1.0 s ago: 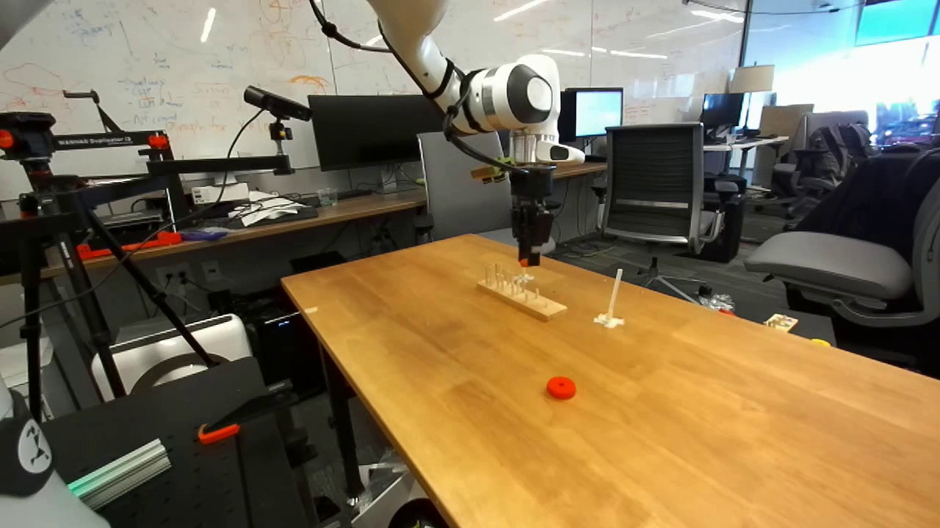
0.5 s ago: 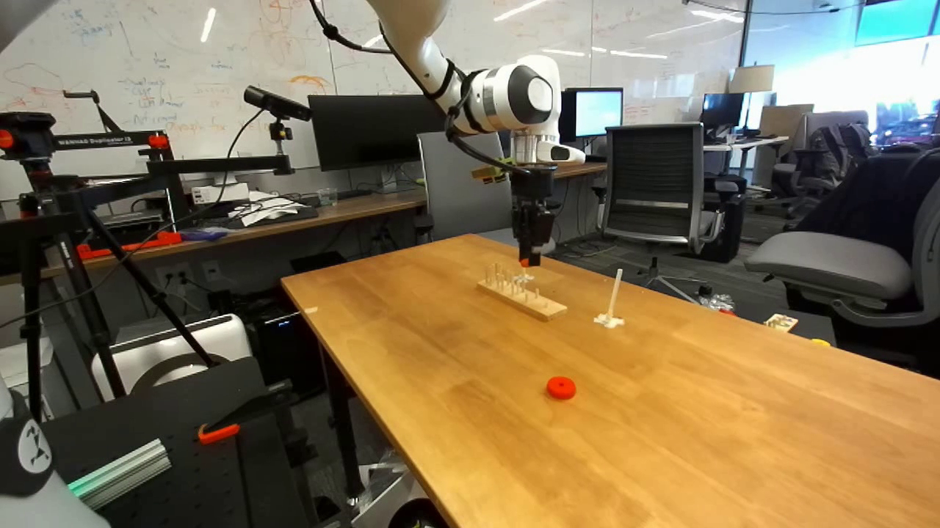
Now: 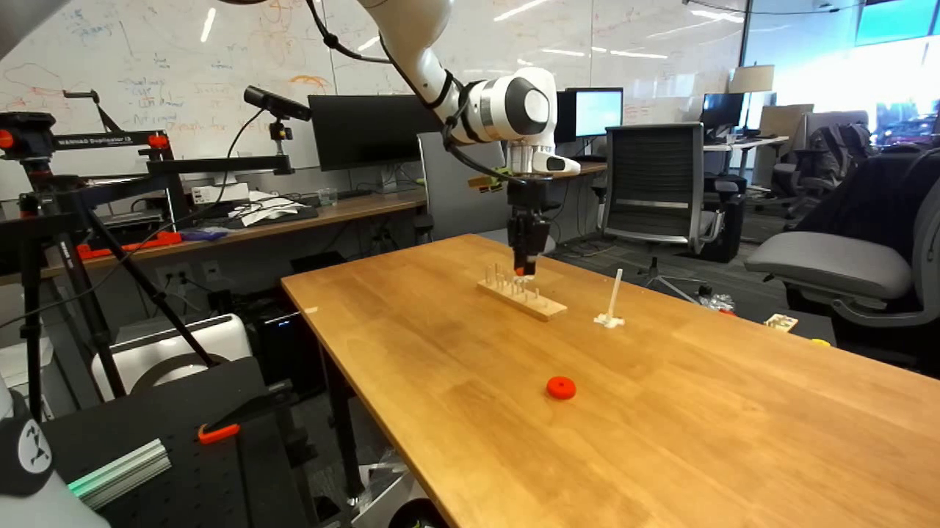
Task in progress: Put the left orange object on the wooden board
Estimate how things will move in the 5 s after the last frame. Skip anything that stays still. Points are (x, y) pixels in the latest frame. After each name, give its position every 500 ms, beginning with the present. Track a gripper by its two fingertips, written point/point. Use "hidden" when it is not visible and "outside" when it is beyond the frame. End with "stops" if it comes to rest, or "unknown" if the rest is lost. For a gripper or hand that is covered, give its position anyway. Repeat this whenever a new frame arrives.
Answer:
small orange disc: (523, 271) (524, 279) (523, 286) (523, 288) (523, 289) (524, 291) stops
gripper: (530, 275)/(522, 271) (530, 283)/(521, 280) (530, 289)/(521, 285) (530, 291)/(521, 287) (529, 294)/(521, 289) (529, 296)/(521, 291) stops

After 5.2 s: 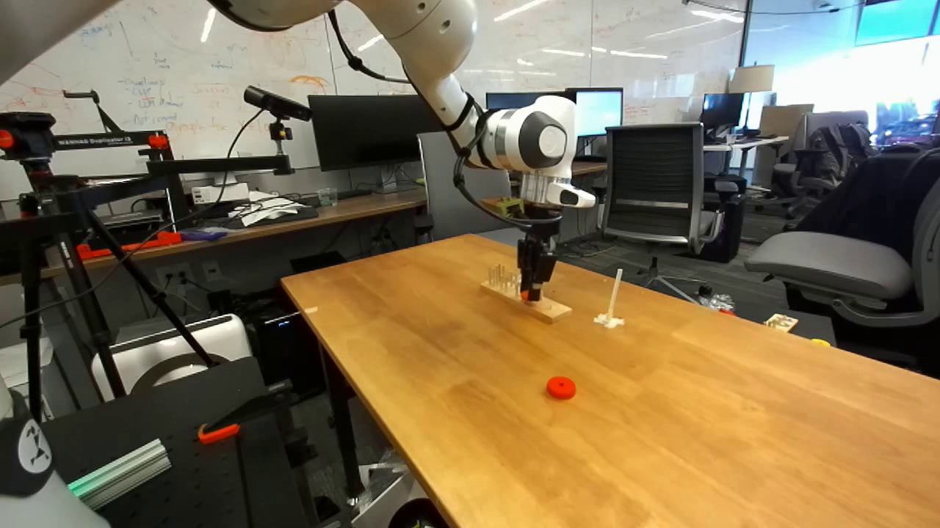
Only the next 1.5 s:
gripper: (534, 301)/(527, 294) (536, 301)/(524, 291) (556, 238)/(534, 231) (552, 200)/(523, 199)

